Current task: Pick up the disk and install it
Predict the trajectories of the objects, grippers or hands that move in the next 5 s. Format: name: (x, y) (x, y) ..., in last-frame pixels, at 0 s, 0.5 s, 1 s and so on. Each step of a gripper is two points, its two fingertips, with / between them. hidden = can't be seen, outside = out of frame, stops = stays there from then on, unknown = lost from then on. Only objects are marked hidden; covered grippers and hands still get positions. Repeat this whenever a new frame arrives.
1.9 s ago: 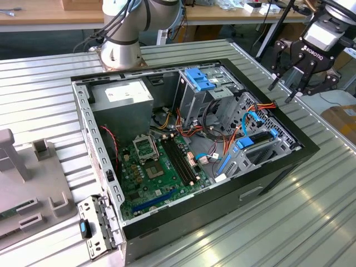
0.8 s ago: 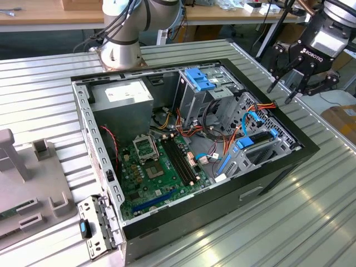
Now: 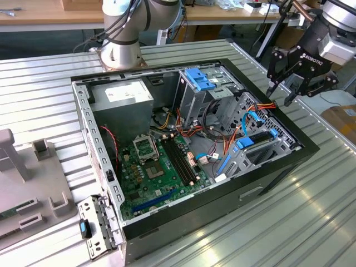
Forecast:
black two-finger gripper: (268, 95)/(286, 105) (268, 95)/(286, 105) (269, 94)/(287, 103) (270, 93)/(289, 102) (270, 92)/(289, 101) (270, 92)/(289, 101) (271, 92)/(290, 101) (271, 92)/(290, 101) stops

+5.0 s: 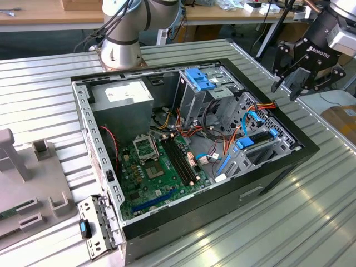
black two-finger gripper: (273, 91)/(292, 100) (274, 92)/(293, 100) (274, 96)/(293, 104) (274, 101)/(293, 107) (274, 102)/(293, 109) (273, 104)/(292, 111) (272, 106)/(290, 112) (270, 104)/(288, 110) (269, 105)/(287, 111) (270, 106)/(286, 111) (273, 108)/(282, 111)

